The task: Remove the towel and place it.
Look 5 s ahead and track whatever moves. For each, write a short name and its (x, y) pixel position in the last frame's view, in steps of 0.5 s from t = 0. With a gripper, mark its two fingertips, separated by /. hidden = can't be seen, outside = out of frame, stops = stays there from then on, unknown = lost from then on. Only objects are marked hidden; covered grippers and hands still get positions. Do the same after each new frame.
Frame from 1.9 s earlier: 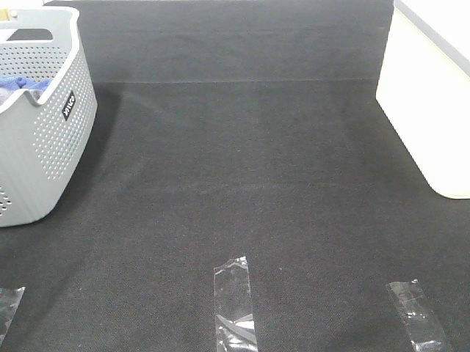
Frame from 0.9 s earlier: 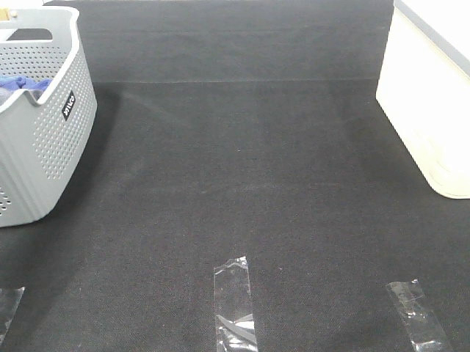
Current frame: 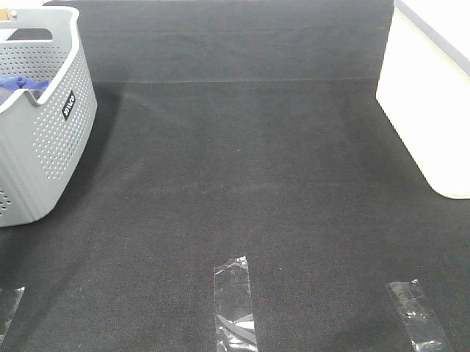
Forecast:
grey towel: (7, 100) (7, 100) (7, 100) (11, 83) (15, 67) (23, 54) (40, 48) (75, 51) (122, 60) (144, 63) (145, 62)
right gripper: outside outside outside outside outside outside outside outside (364, 139)/(388, 109) (333, 99)/(347, 85) (268, 133)/(289, 111)

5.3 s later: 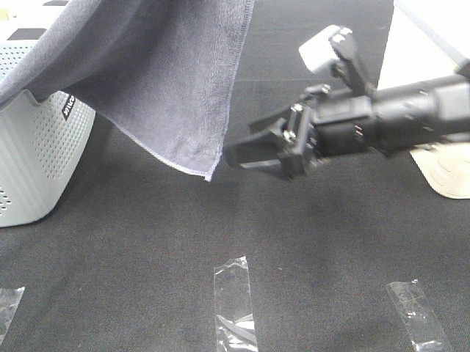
grey towel: (145, 62) (147, 53) (146, 52) (149, 58) (164, 63) (206, 62) (230, 49) (214, 56) (205, 63) (215, 70) (224, 73)
right gripper: (225, 155)/(250, 128) (210, 147)/(213, 138) (207, 127)/(207, 121) (210, 119)/(211, 113) (247, 98)/(249, 94) (350, 51)/(355, 51) outside outside outside outside outside

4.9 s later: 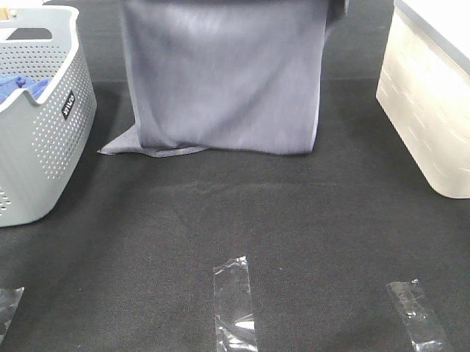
grey towel: (224, 76) (206, 43) (216, 36) (244, 59) (247, 77) (251, 96) (251, 168) (234, 239) (231, 265) stops
left gripper: outside outside outside outside outside (106, 84)/(113, 84) (85, 179)/(94, 178) (57, 307)/(69, 305) outside outside (29, 314)/(110, 297)
right gripper: outside outside outside outside outside (386, 67)/(392, 67) (436, 157)/(443, 158) outside outside outside (423, 219)/(459, 226)

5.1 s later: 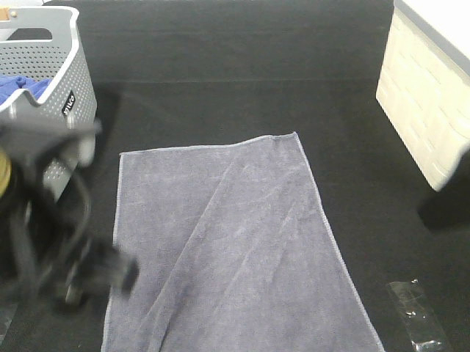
grey towel: (232, 265) (232, 265) (232, 265) (232, 265) (232, 265) (232, 265) (232, 265) (232, 265) (233, 264) (237, 261) (241, 258)
left gripper: (29, 314)/(110, 297) (62, 220)/(131, 212) (93, 140)/(151, 138) (117, 143)/(167, 139) (128, 144)/(174, 140) (127, 146)/(173, 142) (126, 147)/(172, 146) (126, 147)/(172, 146) (127, 146)/(173, 144) (128, 144)/(171, 142) (131, 146)/(166, 146)
right gripper: (423, 219)/(459, 226) (360, 154)/(397, 156) (304, 101)/(340, 98) (290, 128)/(318, 123) (286, 143)/(303, 139) (290, 142)/(298, 140) (289, 136)/(303, 133) (290, 139)/(304, 135) (296, 141)/(301, 140) (307, 130)/(312, 129) (315, 127)/(319, 126)

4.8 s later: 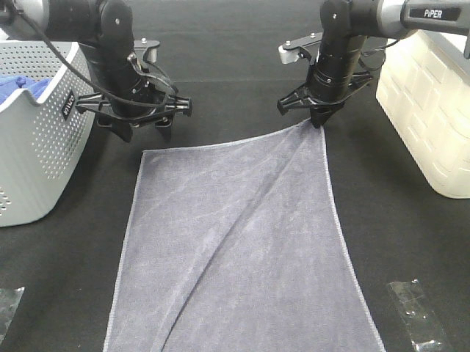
grey towel: (241, 258) (241, 258) (241, 258) (242, 243) (242, 226) (243, 224) (243, 222) (243, 227) stops
left gripper: (128, 142)/(167, 141) (135, 152)/(164, 154) (141, 163)/(160, 168) (143, 129)/(155, 132) (145, 87)/(151, 88) (154, 89)/(159, 90) (162, 91)/(166, 91) (164, 94)/(170, 93) (163, 93)/(175, 92) (162, 73)/(176, 74) outside
right gripper: (315, 127)/(319, 126) (315, 127)/(319, 126) (315, 127)/(319, 126) (317, 102)/(322, 102) (319, 74)/(324, 73) (312, 74)/(317, 74) (306, 76)/(310, 76) (301, 89)/(307, 89) (298, 95)/(308, 95) (302, 72)/(313, 72) outside

